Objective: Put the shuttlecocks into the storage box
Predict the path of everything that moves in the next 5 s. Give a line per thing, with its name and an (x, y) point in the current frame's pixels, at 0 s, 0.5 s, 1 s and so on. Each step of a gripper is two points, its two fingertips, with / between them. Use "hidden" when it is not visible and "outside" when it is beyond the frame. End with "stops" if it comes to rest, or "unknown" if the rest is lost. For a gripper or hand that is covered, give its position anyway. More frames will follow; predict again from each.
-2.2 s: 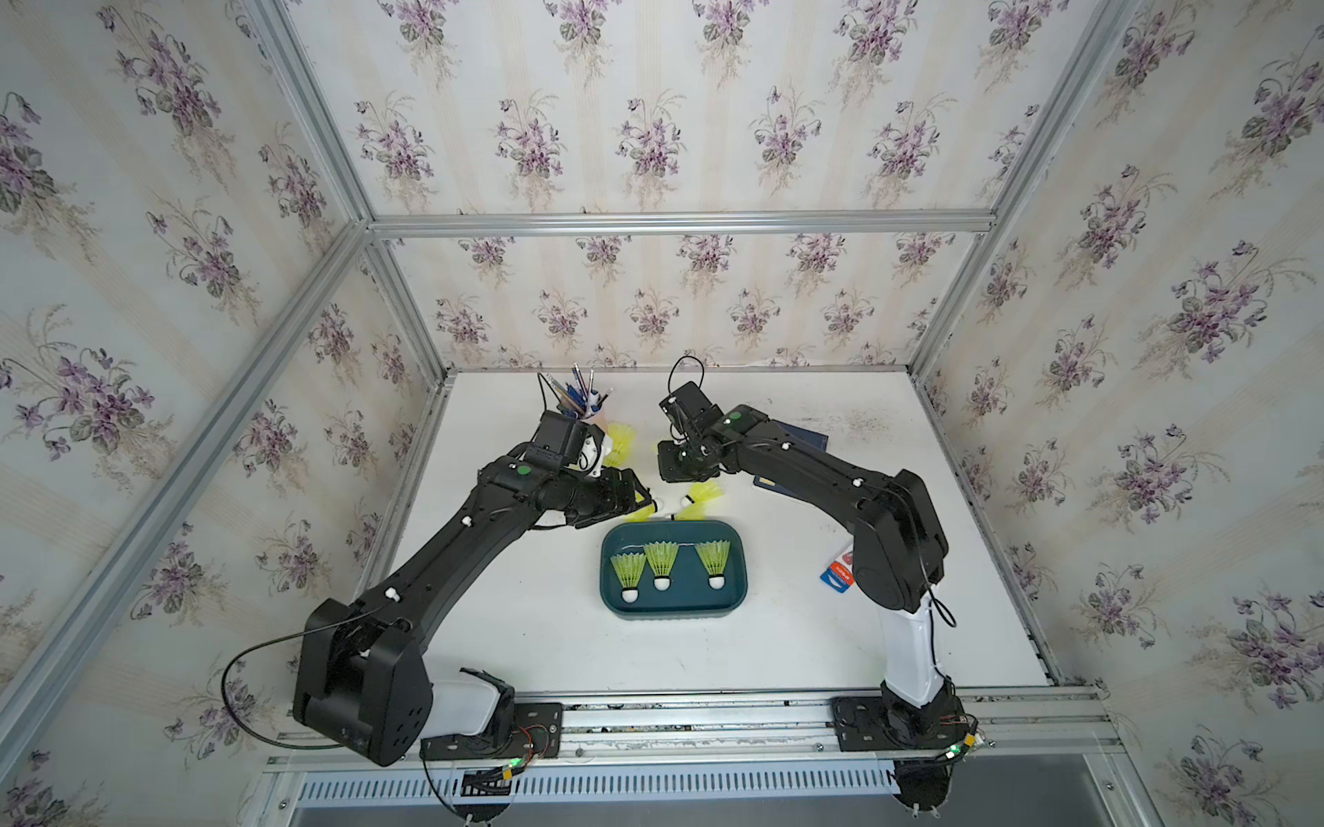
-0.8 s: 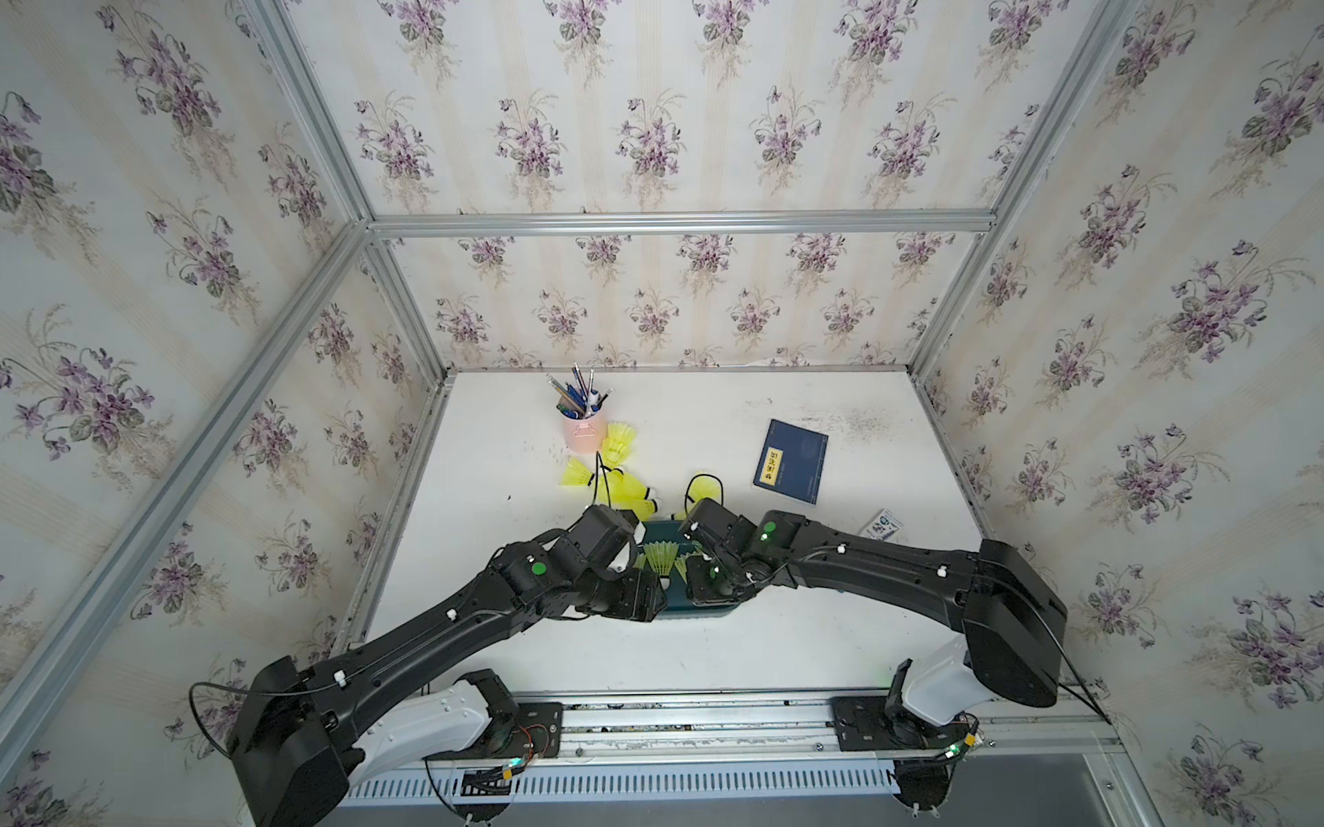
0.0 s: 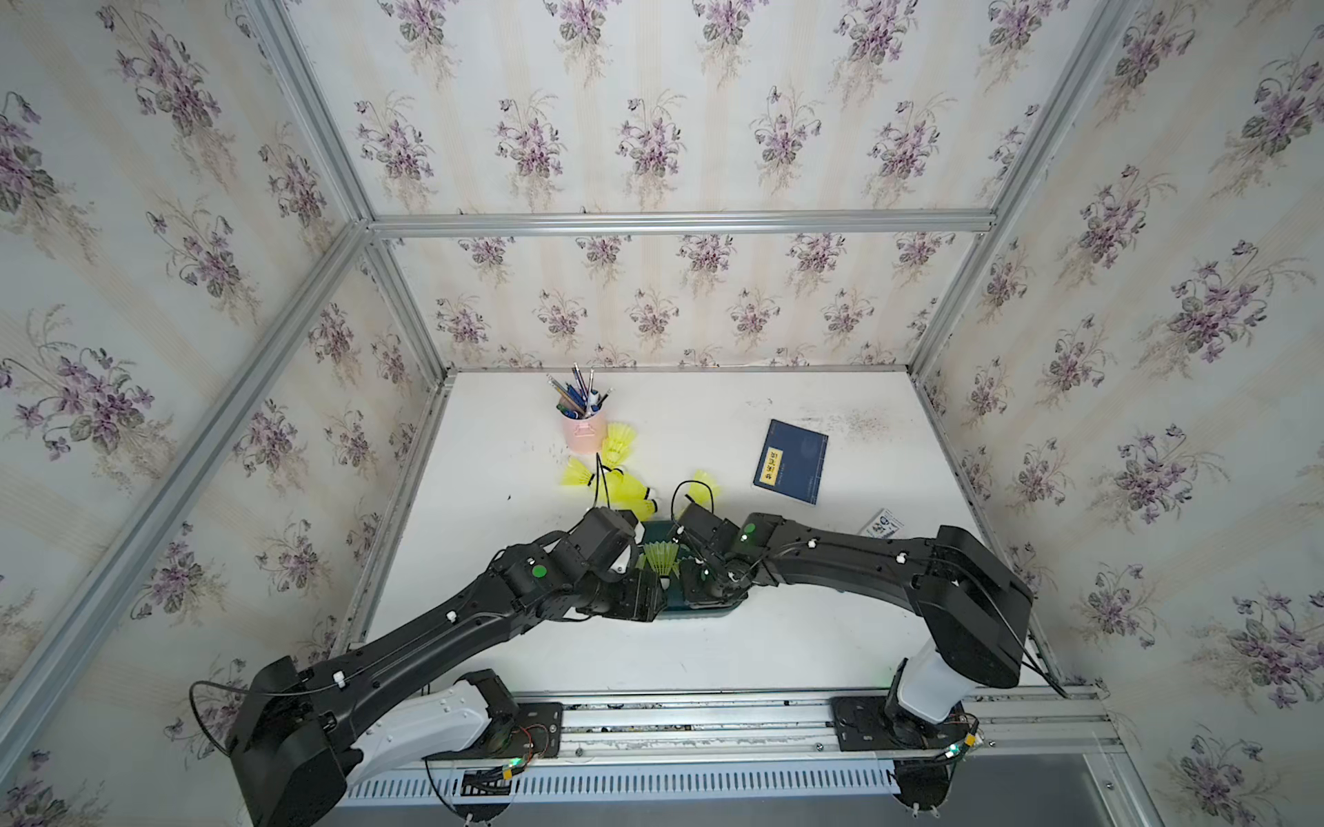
robot's left gripper: (628, 599)/(666, 602) (629, 598)/(668, 602) (630, 597)/(668, 600) (635, 575)/(674, 578) (625, 539)/(663, 538) (622, 522)/(658, 518) (626, 512)/(660, 508) (630, 509)/(663, 504) stops
robot's right gripper: (687, 597)/(700, 596) (683, 597)/(700, 596) (679, 592)/(699, 591) (674, 566)/(697, 566) (680, 509)/(700, 512) (674, 494)/(693, 500) (673, 490)/(689, 497) (673, 490)/(687, 497) (679, 490)/(693, 497) (686, 493)/(699, 499) (690, 489)/(707, 494)

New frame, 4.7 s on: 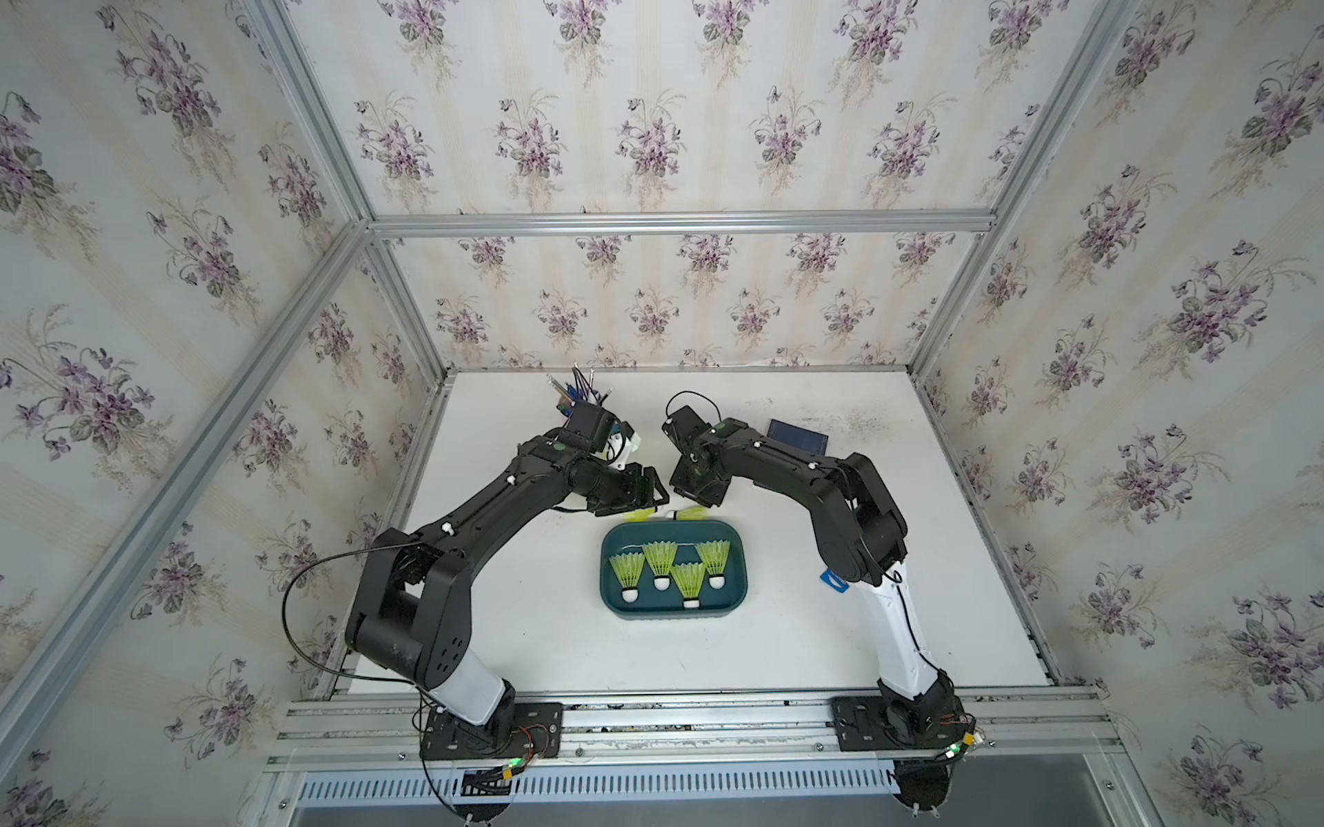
robot's left gripper: (636, 506)/(668, 500) (638, 504)/(669, 498) (639, 504)/(670, 498) (642, 505)/(673, 499) (633, 518)/(665, 513) (610, 552)/(644, 549) (601, 586)/(635, 584) (600, 606)/(634, 604) stops
robot's right gripper: (685, 492)/(700, 499) (694, 491)/(707, 494) (696, 491)/(707, 493) (699, 470)/(711, 473) (692, 483)/(704, 485) (670, 536)/(683, 536) (656, 571)/(669, 570) (644, 588)/(656, 587) stops

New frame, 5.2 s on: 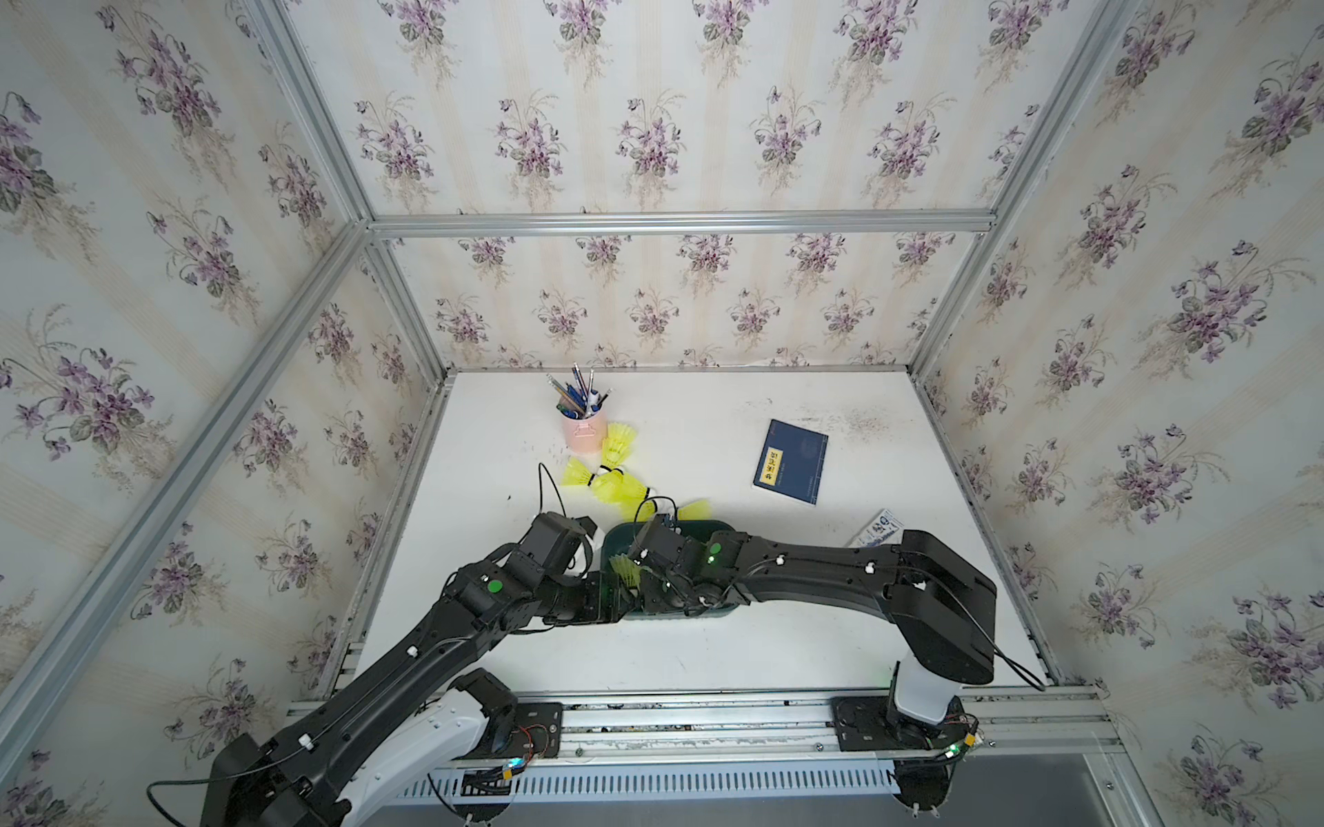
robot's left gripper: (600, 607)/(635, 604) (601, 605)/(635, 602) (607, 561)/(642, 557) (611, 523)/(645, 516) (603, 507)/(635, 497) (602, 506)/(631, 494) (599, 512)/(629, 497) stops
robot's right gripper: (642, 598)/(664, 596) (640, 590)/(664, 589) (658, 518)/(676, 519) (666, 487)/(683, 492) (657, 484)/(674, 488) (666, 480)/(681, 472) (656, 492)/(666, 478) (646, 497)/(655, 481) stops

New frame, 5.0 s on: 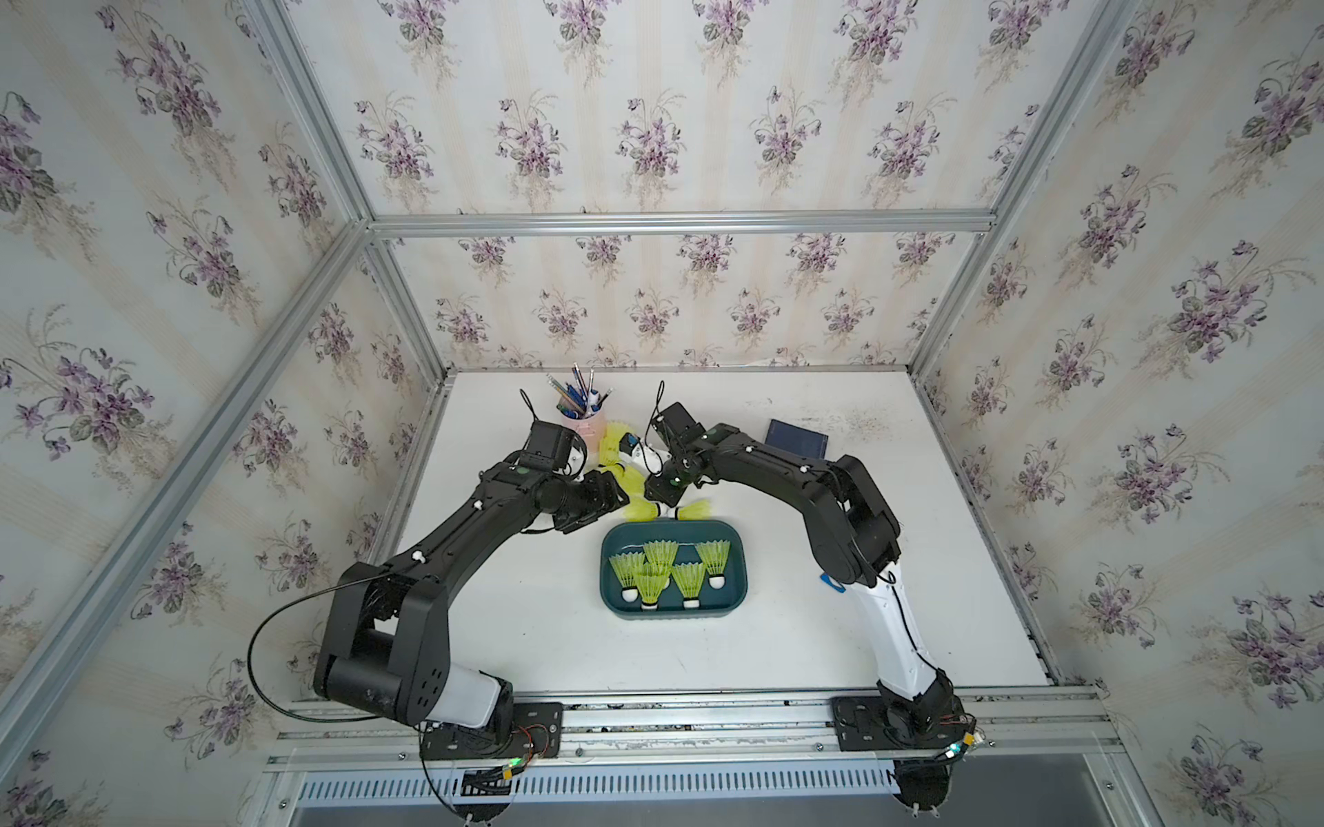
yellow shuttlecock: (637, 490) (650, 490) (664, 487) (676, 486) (654, 524) (643, 534) (640, 539) (642, 556) (645, 577) stops
robot's left gripper: (598, 516)/(628, 501) (600, 517)/(630, 502) (607, 519)/(638, 507) (609, 533)/(643, 528) (600, 567)/(635, 567) (597, 583)/(632, 584) (600, 582)/(636, 582) (601, 582)/(636, 582) (603, 577)/(638, 577) (606, 563)/(641, 562) (606, 535)/(641, 532)
robot's right gripper: (648, 496)/(653, 487) (664, 504)/(670, 495) (676, 497)/(685, 489) (681, 509)/(692, 506) (655, 550)/(667, 550) (642, 558)/(654, 559) (642, 561)/(655, 562) (638, 565)/(659, 566) (644, 555)/(663, 555) (658, 529)/(676, 529) (655, 501)/(674, 504)

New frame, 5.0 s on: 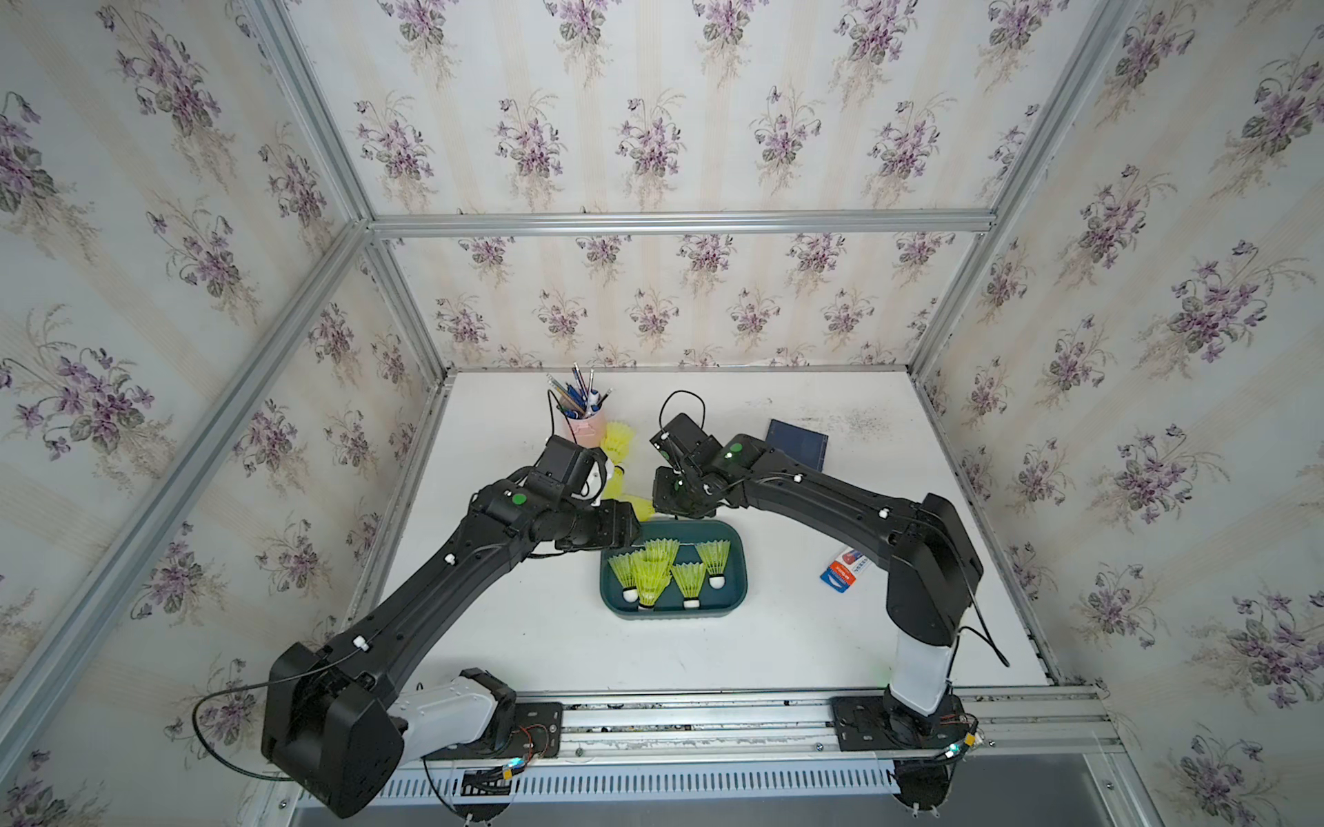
yellow shuttlecock: (643, 509) (643, 509) (643, 509) (643, 509) (643, 509) (643, 508) (641, 503) (641, 496) (653, 485) (676, 486) (699, 516)
robot's left gripper: (606, 535)/(641, 532) (590, 519)/(623, 510) (590, 513)/(621, 501) (596, 512)/(626, 498) (597, 514)/(626, 500) (596, 518)/(626, 504) (595, 520)/(625, 505) (596, 522)/(626, 508) (604, 520)/(634, 508) (618, 534)/(650, 531) (637, 565)/(670, 572)
robot's right gripper: (655, 501)/(674, 504) (664, 480)/(682, 479) (669, 485)/(677, 473) (658, 498)/(659, 483) (660, 509)/(660, 491) (656, 515)/(656, 496) (652, 510)/(653, 499) (654, 504)/(655, 494) (663, 495)/(666, 485) (685, 497)/(693, 491) (703, 550)/(714, 549)

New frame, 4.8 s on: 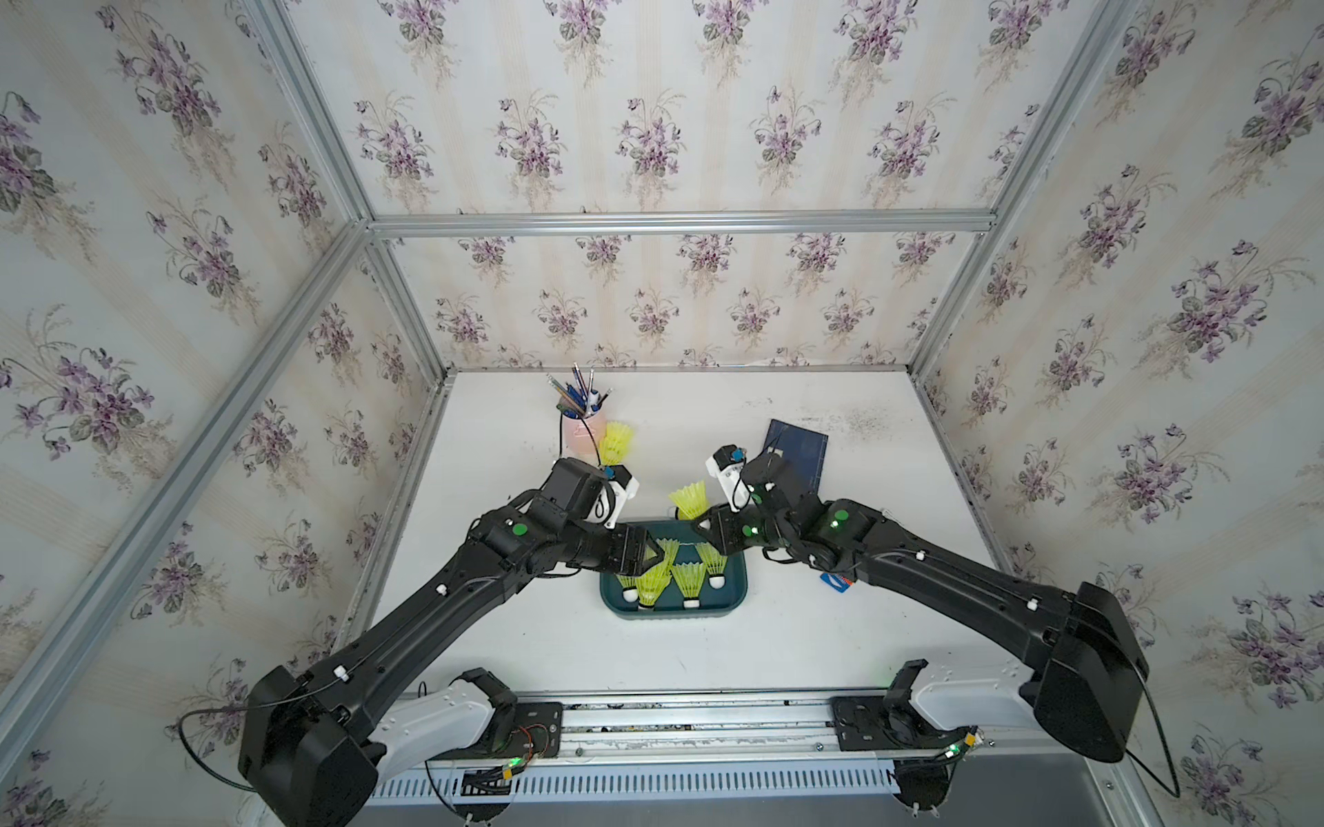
yellow shuttlecock: (693, 502) (707, 536) (716, 558) (713, 562) (713, 565) (715, 574) (720, 587) stops
robot's left gripper: (631, 553)/(663, 556) (646, 578)/(679, 590) (654, 587)/(688, 603) (658, 588)/(692, 603) (660, 588)/(695, 602) (661, 587)/(695, 601) (654, 566)/(690, 577) (619, 526)/(653, 526) (602, 520)/(635, 513) (606, 515)/(639, 509) (612, 511)/(644, 506)
robot's right gripper: (694, 525)/(704, 522) (714, 572)/(725, 574) (717, 581)/(729, 583) (716, 586)/(728, 588) (714, 588)/(732, 591) (713, 583)/(733, 587) (710, 542)/(731, 547) (675, 496)/(696, 503) (663, 500)/(683, 506) stops

